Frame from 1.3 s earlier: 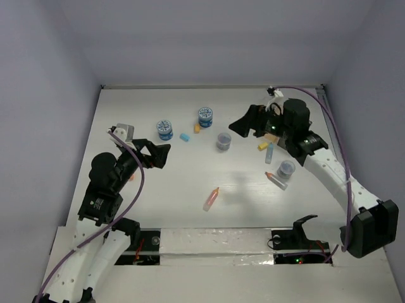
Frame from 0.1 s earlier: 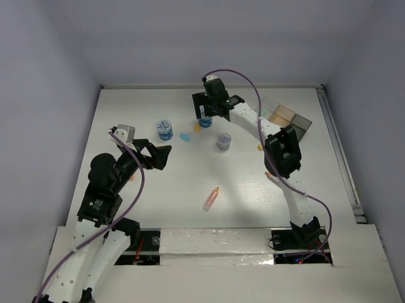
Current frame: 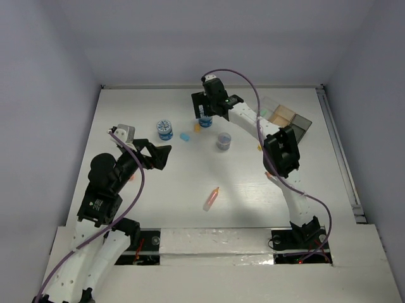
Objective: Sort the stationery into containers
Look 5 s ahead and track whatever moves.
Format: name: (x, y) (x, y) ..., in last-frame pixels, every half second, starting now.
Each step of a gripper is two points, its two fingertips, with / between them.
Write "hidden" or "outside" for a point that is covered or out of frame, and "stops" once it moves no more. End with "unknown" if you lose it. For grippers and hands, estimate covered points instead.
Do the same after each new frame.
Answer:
blue jar with patterned lid: (205, 117) (220, 105) (234, 93) (251, 84) (269, 94) (268, 101) (280, 108) (283, 109) (284, 111) (282, 114) (280, 119)
robot's right gripper: (198, 113)/(216, 109) (199, 115)/(212, 111) (201, 108)/(214, 105) (254, 77)/(270, 78) (265, 89)/(280, 91) (263, 93)/(278, 95) (278, 101)/(293, 105) (283, 103)/(298, 107) (282, 104)/(296, 108) (280, 106)/(296, 111) (262, 96)/(283, 99)

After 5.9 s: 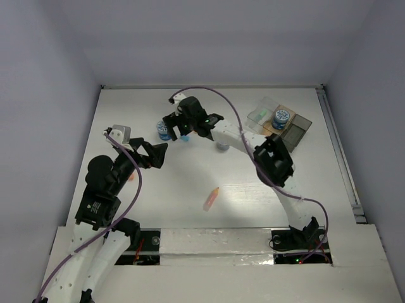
blue jar with patterned lid: (165, 130) (165, 130) (165, 127) (237, 123) (279, 121) (277, 124) (275, 124) (273, 128) stops
robot's right gripper: (169, 133)/(184, 123) (160, 137)/(174, 128) (159, 128)/(171, 122) (207, 104)/(221, 102) (280, 115)/(294, 119) (275, 118)/(289, 122) (273, 117)/(288, 121) (258, 114)/(277, 117) (217, 142)/(235, 138) (223, 137)/(236, 134) (290, 112)/(304, 118)

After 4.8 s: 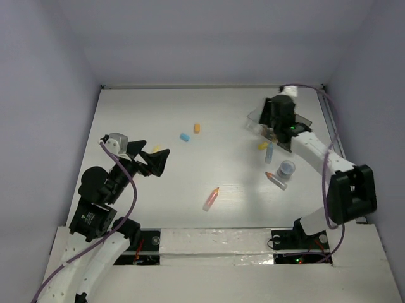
small clear jar: (286, 169) (286, 169) (286, 169) (286, 169) (286, 169) (287, 166) (289, 156) (293, 142) (295, 129) (289, 133) (293, 134)
robot's left gripper: (147, 140)/(169, 149) (148, 142)/(170, 151) (149, 142)/(171, 151) (149, 142)/(171, 151) (146, 143)/(168, 153) (145, 145)/(167, 156) (144, 145)/(166, 156) (144, 145)/(166, 156) (145, 146)/(167, 157) stops
robot's right gripper: (264, 115)/(278, 118) (293, 119)/(306, 124) (294, 124)/(307, 129) (290, 122)/(309, 130) (281, 153)/(300, 162) (278, 165)/(296, 173) (283, 160)/(296, 165) (288, 123)/(302, 128) (291, 118)/(304, 125) (285, 129)/(297, 135) (288, 130)/(300, 137)

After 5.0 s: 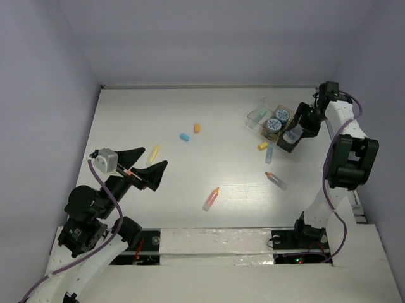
blue highlighter: (270, 153) (270, 153) (270, 153) (270, 153) (270, 153) (270, 153) (270, 153) (271, 151) (254, 146) (204, 137) (181, 137)
robot's left gripper: (145, 147)/(167, 160) (144, 147)/(166, 159) (145, 147)/(167, 159) (148, 146)/(170, 157) (149, 144)/(172, 148) (154, 145)/(177, 149) (153, 145)/(176, 148) (156, 145)/(179, 150) (168, 149)/(186, 155) (177, 151)/(190, 155) (177, 148)/(184, 150)
robot's right gripper: (288, 130)/(300, 137) (294, 127)/(306, 133) (291, 129)/(303, 134) (285, 124)/(304, 131) (251, 147)/(258, 147) (269, 153)/(279, 154) (267, 154)/(276, 156) (271, 152)/(275, 153) (263, 146)/(267, 147) (196, 139)/(200, 138) (178, 136)/(182, 136)

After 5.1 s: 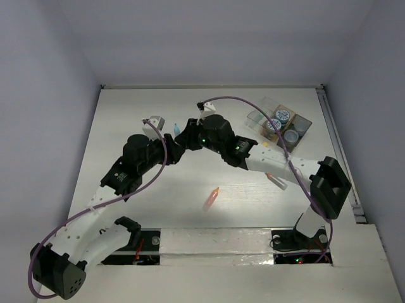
blue highlighter: (178, 137) (175, 135) (173, 136) (169, 136) (169, 133) (171, 136) (171, 137) (170, 135) (169, 137) (167, 139) (166, 139)
blue highlighter cap: hidden hidden hidden hidden (184, 137) (184, 137) (184, 137) hidden hidden (183, 97) (168, 114)
robot's left gripper: (177, 148)/(183, 149) (175, 146)/(181, 147) (175, 147)/(177, 147) (167, 150)/(170, 150) (178, 146)/(180, 148) (176, 146)/(178, 148) (175, 146)/(177, 148) (175, 146)/(177, 147) (173, 145)/(174, 146) (172, 152)/(174, 152) (169, 151)/(171, 151)
robot's right gripper: (176, 138)/(180, 137) (172, 138)/(175, 138) (169, 140)/(173, 140) (170, 149)/(178, 147) (190, 137)/(196, 133) (179, 138)/(186, 131) (179, 137)/(187, 129) (181, 139)/(183, 136) (184, 122)/(188, 120) (184, 90)/(189, 90) (164, 115)/(168, 114)

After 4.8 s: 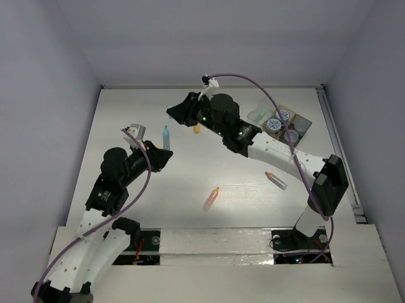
blue highlighter: (166, 139) (166, 139) (166, 140) (164, 140) (166, 140) (172, 136) (178, 136) (185, 134) (197, 129) (227, 110) (258, 108)
blue highlighter cap: (170, 112) (166, 117) (164, 122) (162, 125) (165, 127) (172, 124) (180, 124) (186, 123) (199, 116) (231, 98) (263, 99)
robot's left gripper: (169, 151)/(171, 151) (169, 151)/(171, 151) (169, 153)/(171, 153) (166, 152)/(168, 152) (169, 151)/(171, 152) (173, 148)/(175, 148) (177, 148)/(179, 149) (179, 149)/(181, 150) (173, 131)/(186, 135) (163, 143)/(184, 151) (164, 145)/(185, 153)
robot's right gripper: (169, 108)/(173, 108) (163, 115)/(167, 115) (161, 120)/(165, 119) (158, 124)/(162, 123) (162, 126)/(166, 126) (168, 124)/(172, 124) (176, 127)/(180, 127) (178, 129)/(181, 129) (187, 129)/(190, 129) (243, 88)/(246, 90) (275, 93)/(278, 96)

